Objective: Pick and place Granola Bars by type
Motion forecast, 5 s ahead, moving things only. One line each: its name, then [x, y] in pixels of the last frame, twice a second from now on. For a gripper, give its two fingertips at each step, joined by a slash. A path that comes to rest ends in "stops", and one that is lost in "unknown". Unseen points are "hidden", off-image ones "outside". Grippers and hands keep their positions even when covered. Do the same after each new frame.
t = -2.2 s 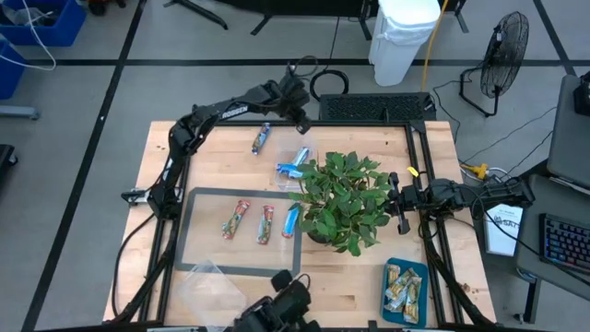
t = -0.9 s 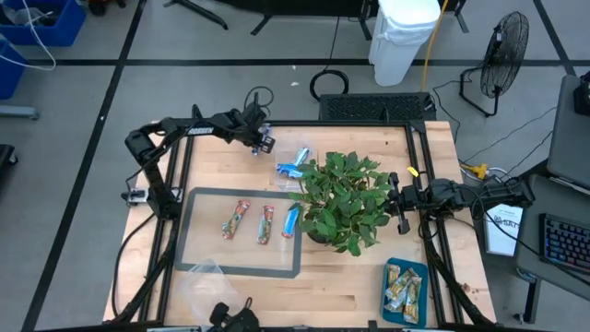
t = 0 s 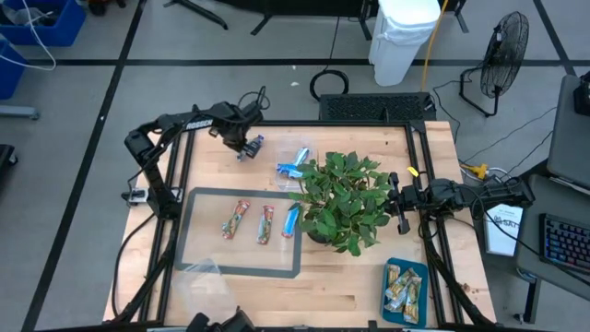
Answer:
robot's left gripper: [237, 148]/[237, 148] [251, 140]/[256, 144] [248, 140]/[258, 146] [245, 141]/[256, 145] [257, 127]/[268, 130] [260, 133]/[267, 136] [267, 116]/[273, 118] [258, 128]/[264, 131] [253, 137]/[258, 141] [259, 134]/[259, 135] [225, 218]/[225, 219]

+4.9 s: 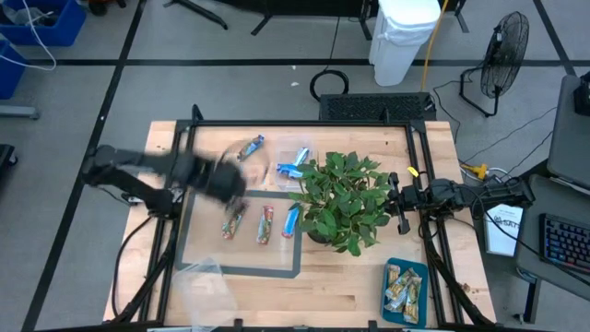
blue granola bar: [251, 148] [251, 148] [251, 148] [251, 148] [251, 148] [251, 148] [252, 148] [250, 147] [249, 145] [264, 144] [278, 148]
large clear plastic container: [205, 294] [205, 294] [197, 292] [190, 287] [185, 281] stops
robot's left gripper: [233, 193]/[234, 193] [214, 288]/[214, 288] [188, 284]/[188, 285] [175, 250]/[175, 250] [198, 216]/[199, 216] [234, 152]/[234, 152] [244, 144]/[247, 146] [246, 144]/[253, 150] [248, 145]/[248, 145] [261, 141]/[261, 141] [281, 146]/[281, 146]

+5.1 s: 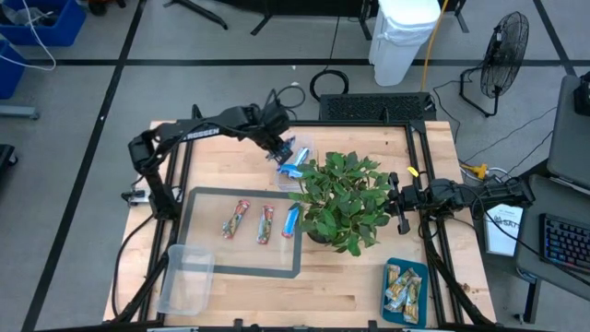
blue granola bar: [281, 148] [290, 150] [292, 152] stops
red and green granola bar: [236, 219] [236, 219] [236, 219] [236, 219] [236, 219] [236, 219] [236, 219] [236, 219] [239, 215] [241, 212] [233, 192]
robot's left gripper: [282, 146]/[282, 146] [292, 147]/[292, 147] [293, 146]/[294, 146] [277, 154]/[281, 159] [244, 190]/[249, 195] [229, 206]/[234, 211] [232, 208]/[236, 213] [239, 209]/[244, 214] [238, 210]/[243, 215] [244, 208]/[244, 209] [249, 182]/[250, 182]

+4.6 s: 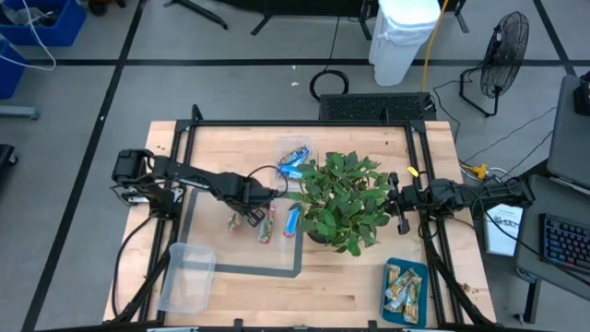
red and green granola bar: [242, 211] [231, 187] [218, 165] [219, 206] [213, 250] [201, 269] [199, 272] [198, 274] stops
robot's left gripper: [246, 205]/[246, 205] [242, 177]/[242, 178] [218, 156]/[218, 156] [222, 204]/[222, 205] [222, 246]/[222, 246] [200, 264]/[200, 264] [185, 273]/[185, 273] [182, 271]/[182, 272] [181, 269]/[181, 269] [188, 265]/[190, 266] [189, 263]/[191, 264]

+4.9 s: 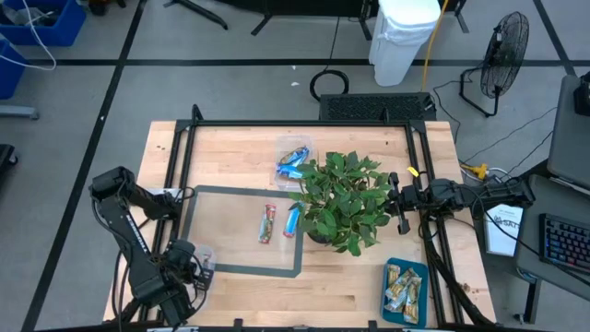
robot's left gripper: [188, 265]/[190, 265] [228, 229]/[229, 231] [250, 200]/[256, 205] [273, 201]/[282, 208] [263, 208]/[272, 215] [267, 218]/[276, 224] [267, 216]/[276, 223] [271, 217]/[274, 221] [274, 210]/[274, 210] [268, 213]/[268, 213] [265, 214]/[265, 214]

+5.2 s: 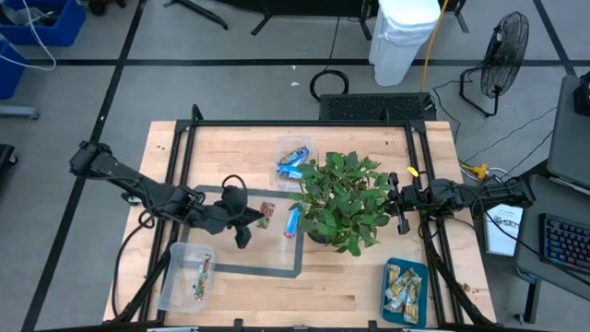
red and green granola bar: [265, 215] [266, 199] [254, 165] [230, 155] [210, 176] [204, 221] [197, 266] hidden hidden hidden hidden
robot's left gripper: [265, 215]/[265, 215] [267, 198]/[267, 198] [253, 165]/[253, 165] [227, 154]/[227, 154] [209, 174]/[209, 174] [221, 223]/[221, 223] [192, 265]/[192, 265] [192, 280]/[192, 280] [179, 272]/[179, 272] stops

